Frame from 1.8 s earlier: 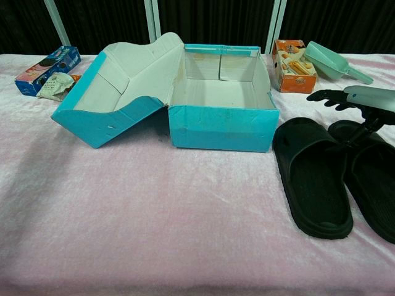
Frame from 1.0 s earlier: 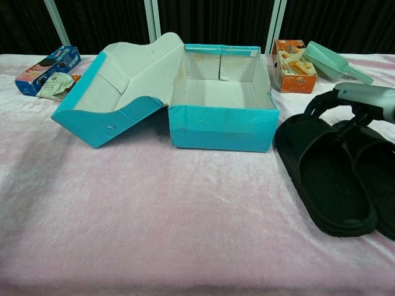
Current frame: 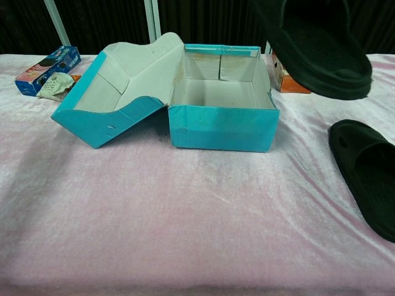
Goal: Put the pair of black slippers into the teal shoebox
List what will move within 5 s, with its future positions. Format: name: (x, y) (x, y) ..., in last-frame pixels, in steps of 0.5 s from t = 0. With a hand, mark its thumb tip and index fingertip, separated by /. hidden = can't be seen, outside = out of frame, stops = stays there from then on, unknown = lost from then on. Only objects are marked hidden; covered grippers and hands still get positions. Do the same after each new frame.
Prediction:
black slipper: (314, 38) (264, 49) (249, 52) (249, 49) (248, 74) (252, 91) (263, 98) (270, 103) (277, 108) (280, 110) (280, 110)
teal shoebox: (172, 97) (172, 97) (172, 97) (172, 97) (177, 100) (183, 103) (190, 105) (196, 108) (202, 111) stops
right robot hand: outside (264, 15)/(251, 2) (255, 16)/(244, 3) (256, 14)/(244, 1) (247, 43)/(237, 30) (247, 65)/(236, 52) (256, 73)/(243, 63) (262, 79)/(251, 70) (267, 88)/(254, 63) (272, 92)/(249, 51) (274, 80)/(246, 61)

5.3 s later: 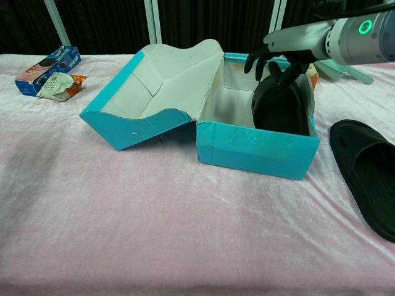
black slipper: (376, 178) (376, 178) (376, 178) (376, 178) (376, 178) (377, 178) (378, 178) (381, 172) (390, 117) (354, 57) (269, 37)
right robot hand: (272, 65)/(246, 72) (283, 86)/(260, 93) (293, 103)/(257, 51) (383, 121)/(344, 51) (386, 157)/(357, 105) (377, 160)/(348, 116) (375, 154)/(352, 124) (381, 141)/(359, 114) outside (362, 18)/(341, 0) (287, 15)/(274, 0)

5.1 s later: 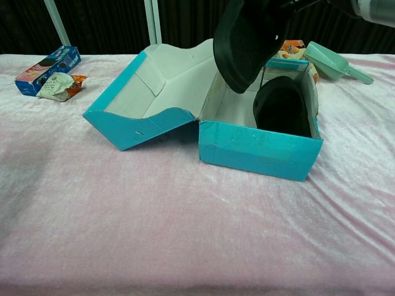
black slipper: (281, 112) (281, 112) (281, 113) (281, 115) (283, 122) (284, 125) stops
black slipper: (251, 35) (234, 45) (229, 60) (230, 78) (225, 97) (223, 104) (233, 107) stops
teal shoebox: (207, 111) (207, 111) (207, 112) (204, 114) (202, 124) (201, 128) (204, 135) stops
right robot hand: (268, 14)/(257, 0) (254, 27)/(248, 0) (247, 47)/(248, 12) (248, 69)/(244, 33) (241, 87)/(232, 55) (238, 99)/(223, 67) (247, 99)/(223, 46) (267, 105)/(240, 43) (302, 92)/(266, 49) (286, 39)/(243, 62) (254, 42)/(217, 65)

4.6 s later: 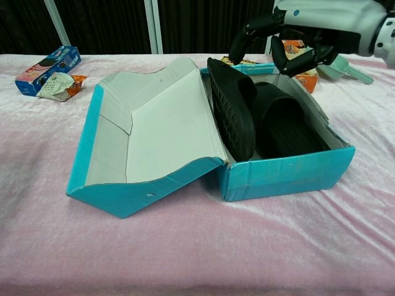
black slipper: (287, 126) (287, 126) (286, 128) (287, 128) (288, 129) (288, 129) (292, 133) (297, 135) stops
black slipper: (233, 107) (233, 108) (233, 114) (236, 121) (239, 125) (240, 126) (243, 130) stops
teal shoebox: (204, 135) (203, 135) (202, 136) (203, 137) (204, 138) (204, 138) (207, 140) (211, 144) stops
right robot hand: (275, 39)/(233, 64) (253, 46)/(216, 69) (247, 67)/(214, 87) (252, 75)/(220, 93) (254, 82)/(222, 99) (258, 94)/(226, 105) (262, 104)/(229, 114) (268, 117)/(233, 112) (273, 128)/(236, 114) (276, 139)/(239, 121) (275, 147)/(238, 128)

